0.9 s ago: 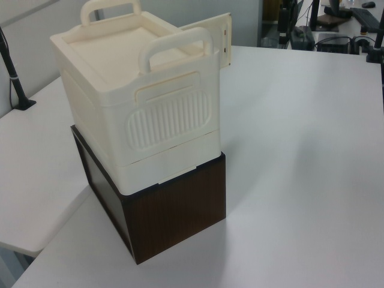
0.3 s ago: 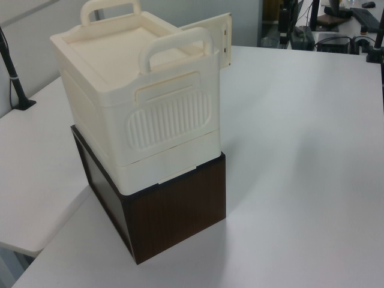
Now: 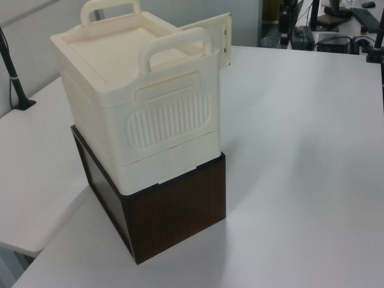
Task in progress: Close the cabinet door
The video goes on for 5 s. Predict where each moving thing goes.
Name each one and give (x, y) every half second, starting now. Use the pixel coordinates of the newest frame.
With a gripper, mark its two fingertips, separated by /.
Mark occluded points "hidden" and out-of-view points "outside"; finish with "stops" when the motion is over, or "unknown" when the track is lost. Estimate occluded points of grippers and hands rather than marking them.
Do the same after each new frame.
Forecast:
cream plastic cabinet door: (193, 50) (193, 50) (193, 50) (193, 50) (193, 50) (193, 50) (193, 50) (194, 51) (201, 61) (196, 72) (184, 78)
gripper: (288, 36)/(284, 44) (280, 34)/(280, 34) (244, 3)/(244, 3) (216, 3)/(216, 3) (207, 23)/(206, 23) (213, 16)/(213, 16) (208, 9)/(208, 9) (206, 19)/(206, 19) (213, 32)/(213, 32) (212, 41)/(212, 41) (209, 69)/(209, 69)

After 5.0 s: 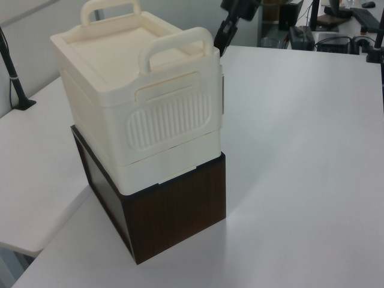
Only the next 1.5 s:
gripper: (208, 70)/(208, 70) (197, 72)/(197, 72) (215, 70)/(215, 70) (261, 48)/(261, 49)

